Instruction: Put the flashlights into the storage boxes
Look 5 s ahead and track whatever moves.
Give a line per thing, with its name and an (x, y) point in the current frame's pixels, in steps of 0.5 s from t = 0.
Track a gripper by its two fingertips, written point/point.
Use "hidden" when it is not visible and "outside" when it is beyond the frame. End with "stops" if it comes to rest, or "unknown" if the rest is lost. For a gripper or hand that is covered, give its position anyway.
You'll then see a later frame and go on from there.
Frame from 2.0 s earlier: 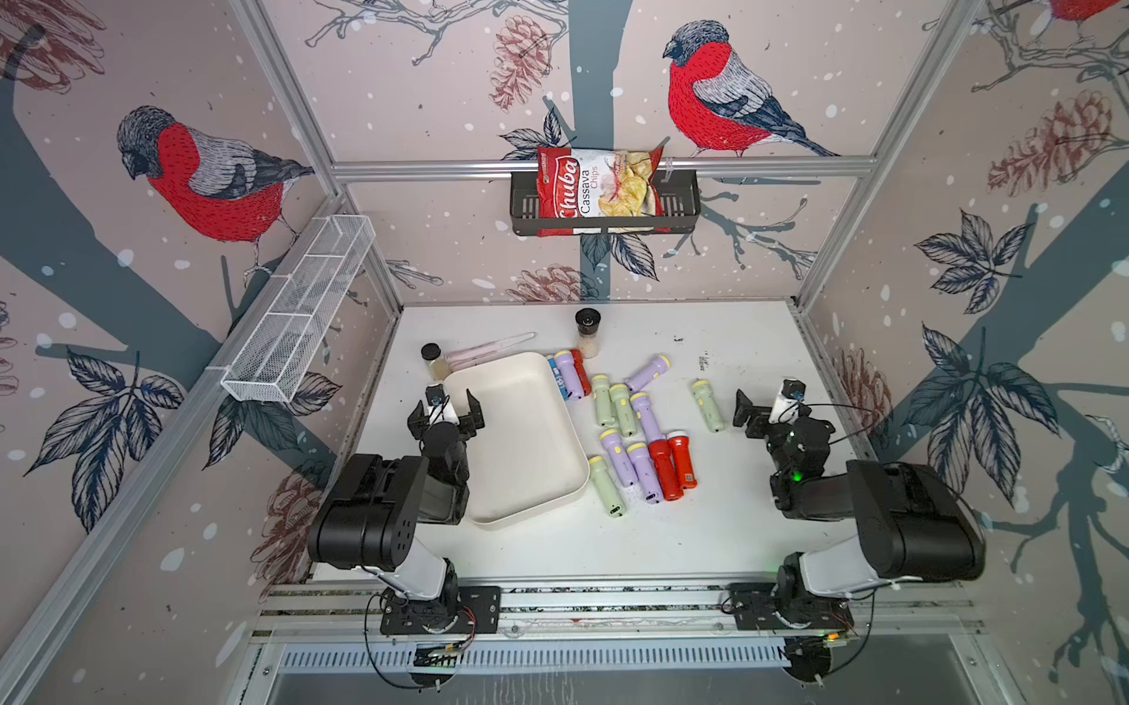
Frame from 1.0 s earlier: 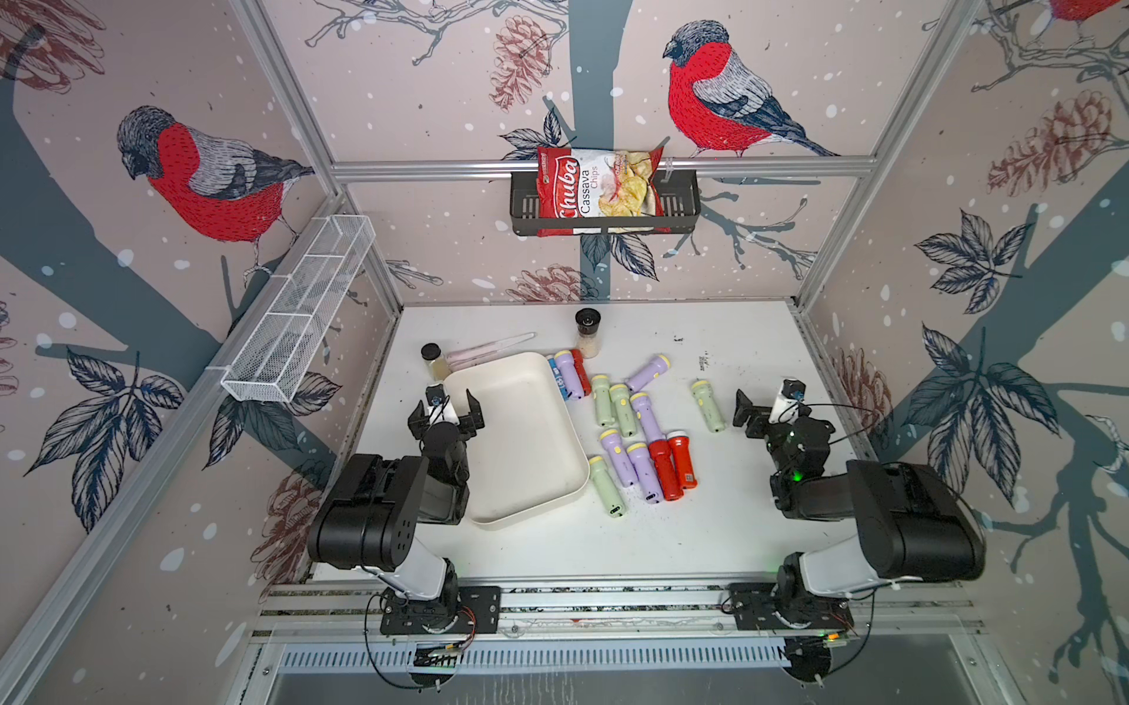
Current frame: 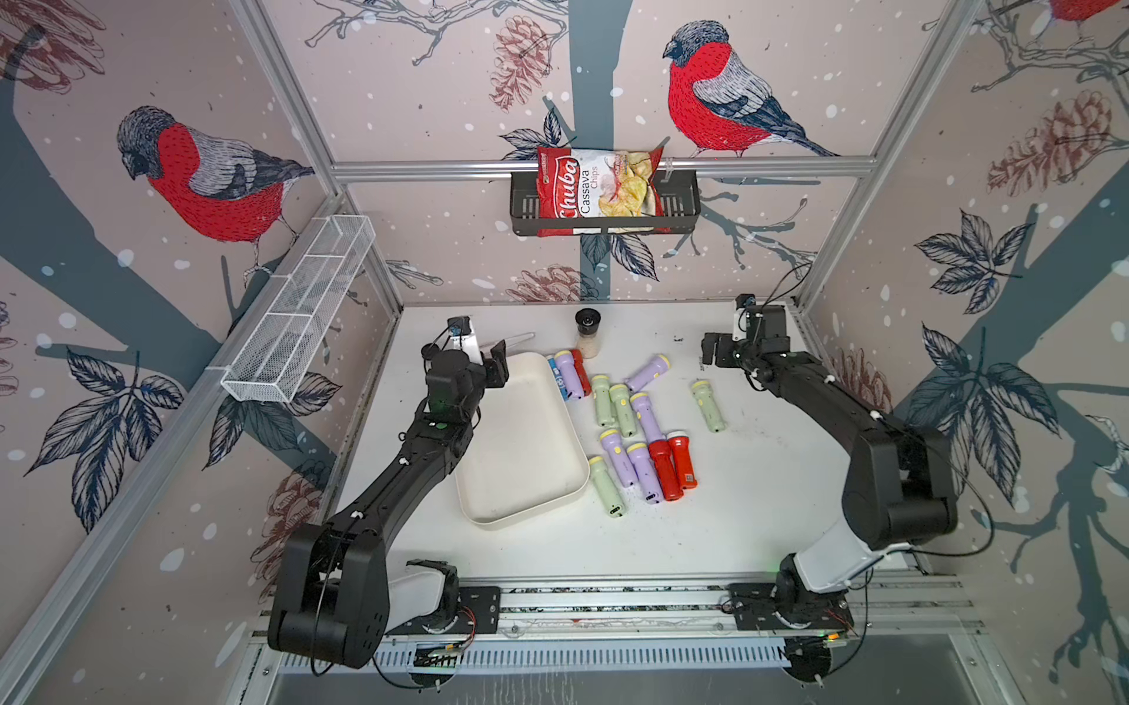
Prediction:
light green flashlight: (707, 405) (707, 405) (707, 405) (709, 407) (695, 395) (679, 388) (667, 382) (647, 386) (646, 386) (637, 393) (576, 392)
robot's left gripper: (476, 344)/(502, 342) (495, 352)/(516, 350) (505, 357)/(525, 355) (512, 358)/(532, 355) (545, 368)/(565, 368) (596, 383)/(614, 388) (625, 366)/(643, 377) (636, 370)/(656, 381) (647, 374)/(663, 384) (643, 386)/(656, 392) (566, 381)/(579, 379)
robot's right gripper: (701, 344)/(743, 345) (693, 390)/(722, 391) (695, 409)/(720, 409) (701, 418)/(716, 418) (689, 410)/(705, 410) (669, 401)/(685, 399) (654, 396)/(668, 392) (637, 401)/(651, 395) (636, 402)/(651, 395) (633, 413)/(653, 403) (644, 402)/(678, 401)

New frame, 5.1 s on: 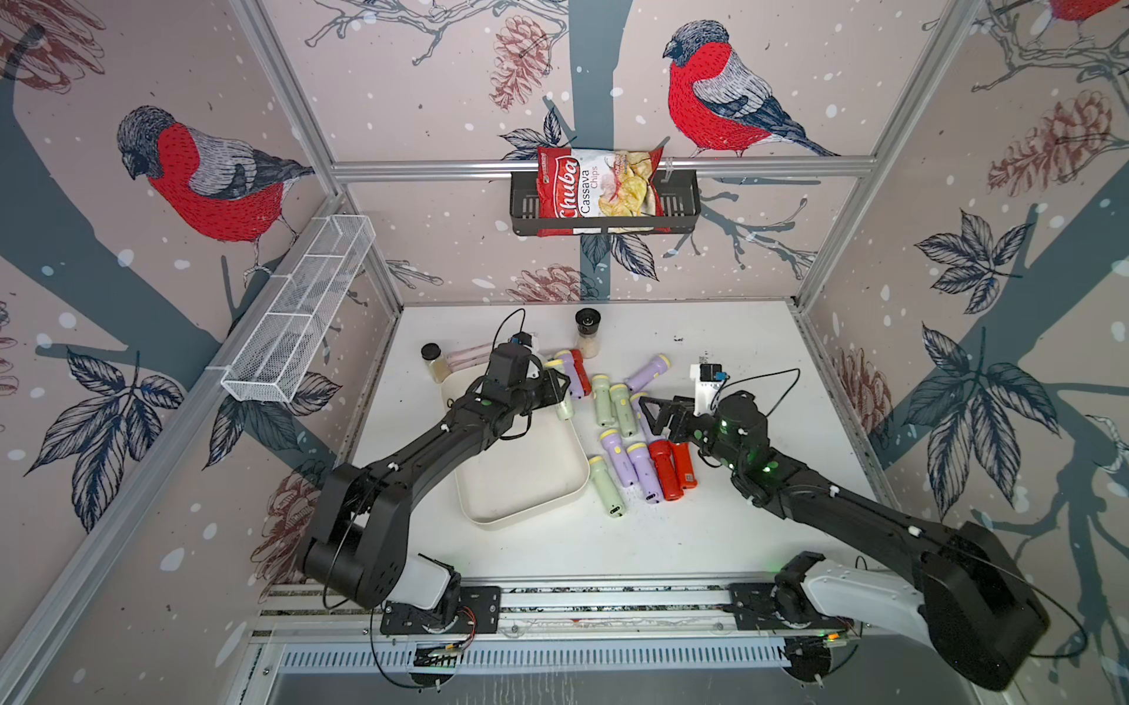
robot's left gripper: (555, 384)/(568, 380) (553, 383)/(564, 378) (540, 385)/(551, 379) (537, 390)/(548, 384) (532, 390)/(547, 382) (535, 399)/(549, 391) (571, 423)/(592, 419) (587, 471)/(612, 474) (580, 490)/(604, 497) (561, 463)/(585, 464) (473, 426)/(500, 413)
robot's right gripper: (641, 399)/(673, 398) (631, 393)/(661, 393) (629, 389)/(658, 390) (631, 387)/(661, 388) (633, 386)/(664, 386) (619, 390)/(651, 386) (620, 408)/(653, 402) (642, 418)/(675, 412) (646, 425)/(680, 420) (634, 426)/(666, 422) (606, 424)/(634, 422)

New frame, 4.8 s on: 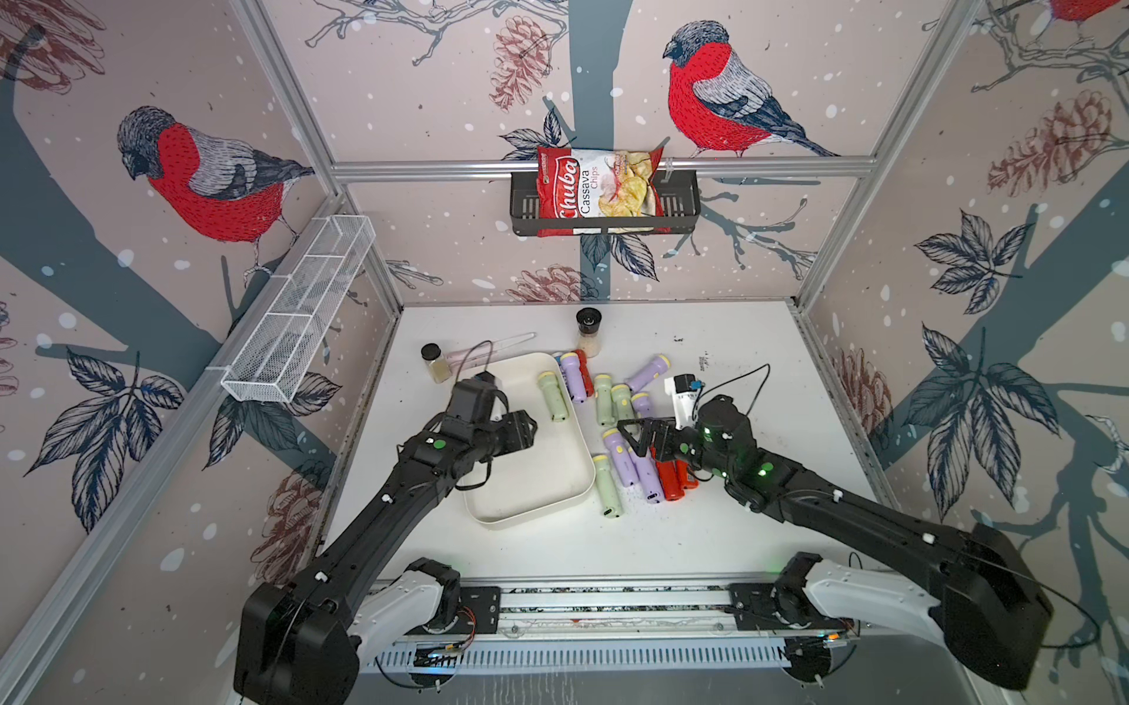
robot's left gripper: (508, 433)/(535, 425) (445, 424)/(472, 407) (443, 422)/(471, 407) (460, 410)/(485, 397) (452, 390)/(480, 378) (481, 379)/(510, 372) (508, 384)/(537, 380) (518, 383)/(546, 379) (526, 384)/(553, 380) stops
robot's right gripper: (618, 424)/(648, 422) (591, 431)/(618, 429) (568, 455)/(595, 449) (551, 478)/(579, 467) (564, 449)/(592, 438) (646, 400)/(682, 403) (681, 435)/(720, 444) (690, 461)/(723, 469) (683, 467)/(708, 472) (676, 463)/(696, 467) (680, 470)/(698, 472)

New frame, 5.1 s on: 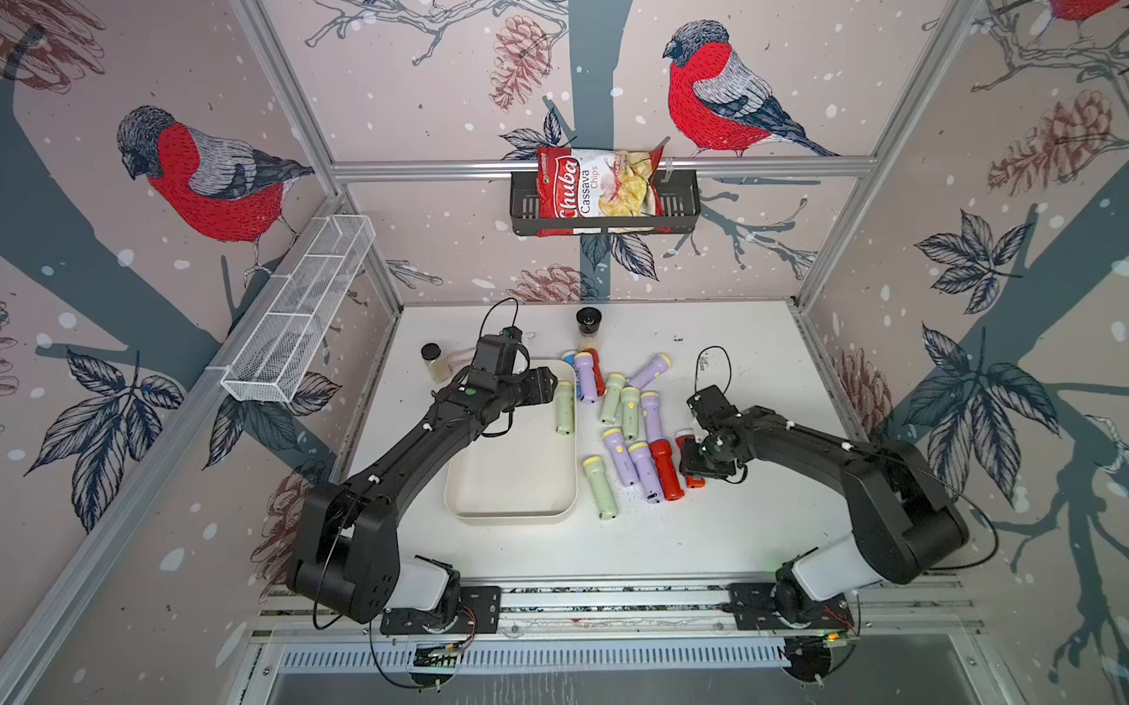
red flashlight with white head: (690, 458) (691, 458) (694, 451) (694, 431) (685, 414) (679, 413) (667, 426) (654, 432) (645, 432) (643, 432) (618, 417)
robot's left gripper: (530, 384)/(556, 381) (530, 383)/(556, 380) (529, 381)/(555, 378) (541, 383)/(565, 383) (576, 389)/(593, 402) (596, 407)/(606, 431) (632, 426)/(637, 458) (643, 423)/(647, 454) (652, 426)/(654, 450) (656, 431)/(657, 447) (631, 409)/(638, 423)
robot's right gripper: (680, 470)/(698, 472) (682, 471)/(699, 472) (684, 463)/(699, 465) (684, 438)/(697, 439) (673, 421)/(683, 418) (668, 424)/(675, 413) (656, 448)/(659, 430) (647, 459)/(646, 440) (642, 458)/(640, 439) (643, 459)/(641, 440) (646, 466)/(653, 422)

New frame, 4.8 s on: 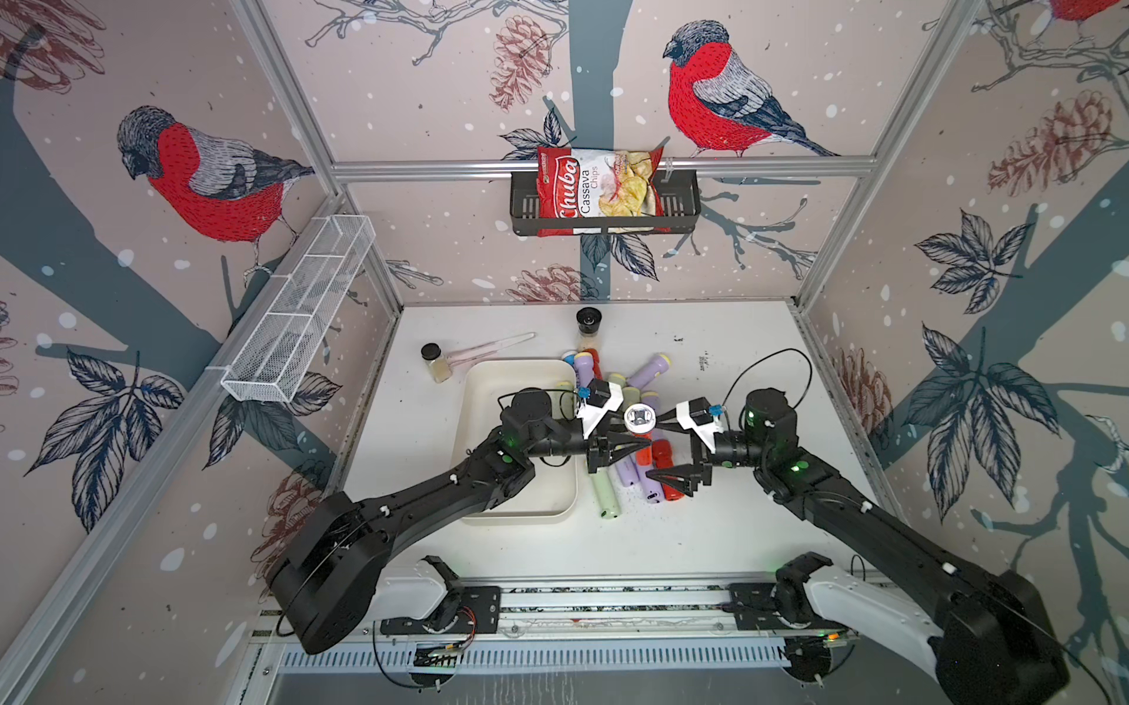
red flashlight with white head: (639, 428) (580, 401) (534, 397) (540, 407) stops
robot's left gripper: (645, 423)/(650, 439) (568, 390)/(581, 393) (530, 391)/(544, 389) (537, 403)/(550, 402) (537, 407)/(555, 405) (531, 396)/(552, 393) (528, 404)/(551, 394) (534, 404)/(556, 394) (541, 398)/(563, 389) (530, 386)/(554, 379) (532, 386)/(558, 384)
robot's right gripper: (647, 473)/(647, 424) (642, 441)/(660, 410) (634, 422)/(657, 405) (635, 421)/(660, 405) (638, 416)/(663, 399) (642, 412)/(669, 396) (644, 412)/(672, 396) (645, 411)/(674, 395) (646, 410)/(675, 394) (647, 411)/(678, 398) (665, 417)/(700, 422)

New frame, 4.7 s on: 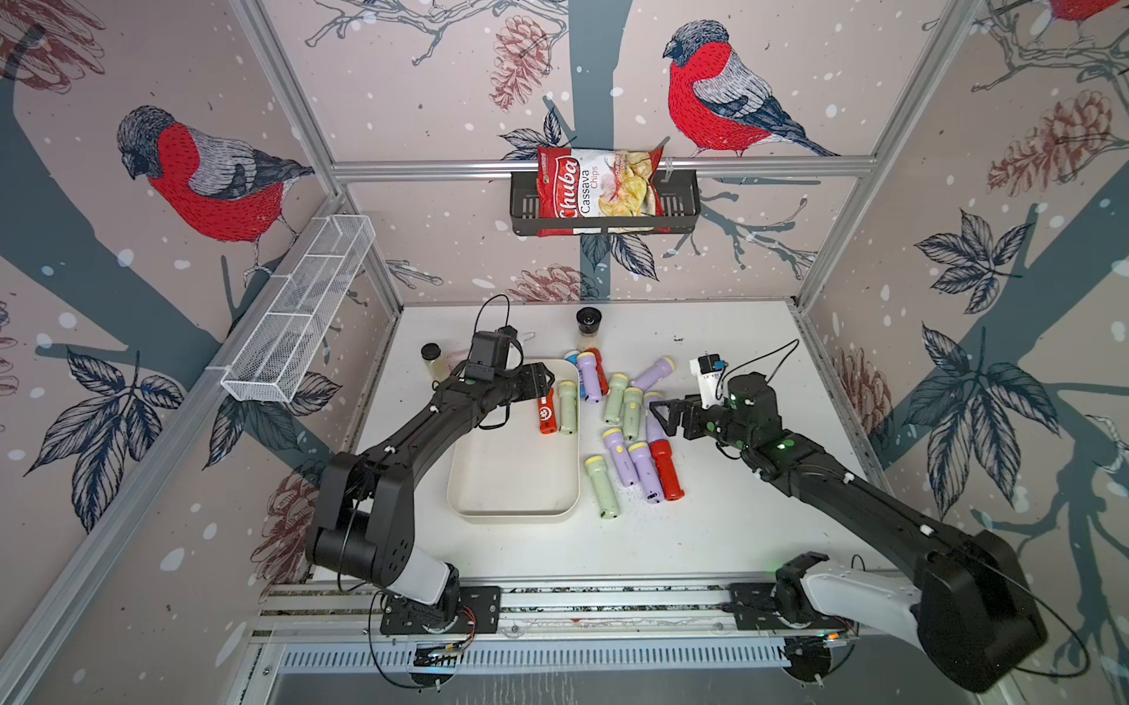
all-red flashlight: (665, 469) (666, 469) (668, 469) (670, 469) (677, 468) (682, 454) (677, 434) (666, 423) (655, 419) (644, 413) (638, 412)
robot's left gripper: (528, 383)/(553, 378) (531, 387)/(557, 384) (531, 388)/(557, 385) (532, 388)/(558, 386) (532, 388)/(558, 385) (536, 386)/(561, 383) (559, 387)/(580, 386) (596, 394)/(615, 400) (621, 403)/(640, 411) (635, 404)/(653, 411) (640, 404)/(654, 408)
robot's right gripper: (651, 405)/(685, 399) (664, 439)/(700, 444) (660, 476)/(684, 477) (665, 485)/(687, 485) (670, 484)/(686, 482) (673, 467)/(689, 468) (662, 443)/(674, 445) (652, 430)/(664, 430) (641, 428)/(651, 428) (631, 426)/(642, 424) (623, 429)/(637, 425)

